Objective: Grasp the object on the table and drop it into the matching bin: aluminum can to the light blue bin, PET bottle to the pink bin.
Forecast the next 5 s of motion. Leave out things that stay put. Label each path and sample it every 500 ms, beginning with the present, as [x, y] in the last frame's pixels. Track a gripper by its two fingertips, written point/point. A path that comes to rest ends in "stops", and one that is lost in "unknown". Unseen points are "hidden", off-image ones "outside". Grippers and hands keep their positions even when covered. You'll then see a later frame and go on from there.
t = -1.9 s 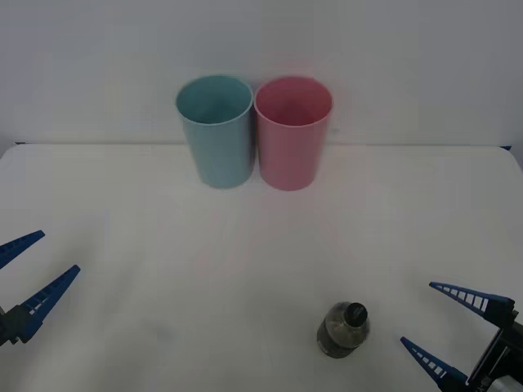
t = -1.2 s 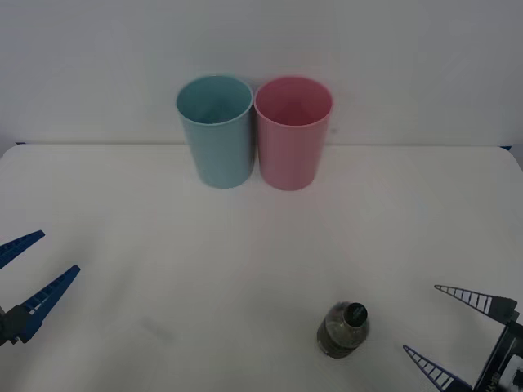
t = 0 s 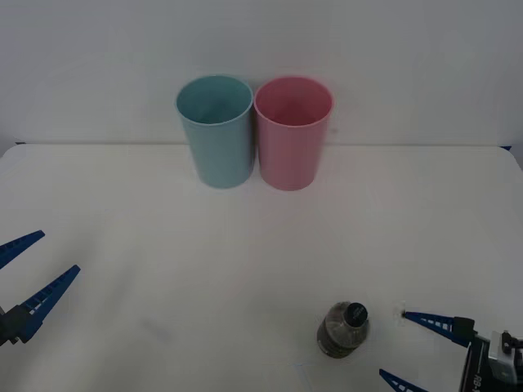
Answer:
PET bottle with black cap: [343, 330] [343, 330] [343, 330] [344, 329] [347, 326] [353, 318] [368, 298] [405, 251] [436, 182] [413, 101] [364, 57]
robot's right gripper: [386, 370]/[406, 317] [367, 368]/[387, 312] [341, 356]/[361, 302] [325, 347]/[344, 295] [330, 332]/[339, 307] [335, 323]/[339, 313] [347, 297]/[352, 287] [386, 251]/[391, 243] [421, 184]/[428, 177] [392, 98]/[398, 93] [347, 47]/[353, 43]

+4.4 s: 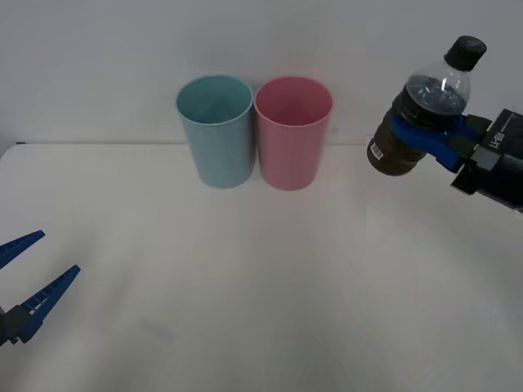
PET bottle with black cap: [423, 110] [374, 66] [328, 39] [297, 47] [300, 83] [302, 119] [293, 138] [289, 143] [288, 143] [288, 145] [287, 139]
robot's right gripper: [400, 115]/[406, 109] [358, 53]/[364, 49] [308, 40]/[314, 37] [280, 45]/[287, 42] [274, 47]/[290, 39] [267, 49]/[302, 30] [285, 61]/[318, 38] [328, 98]/[359, 68] [376, 155]/[406, 114] [421, 221]/[449, 175] [442, 268]/[472, 228]

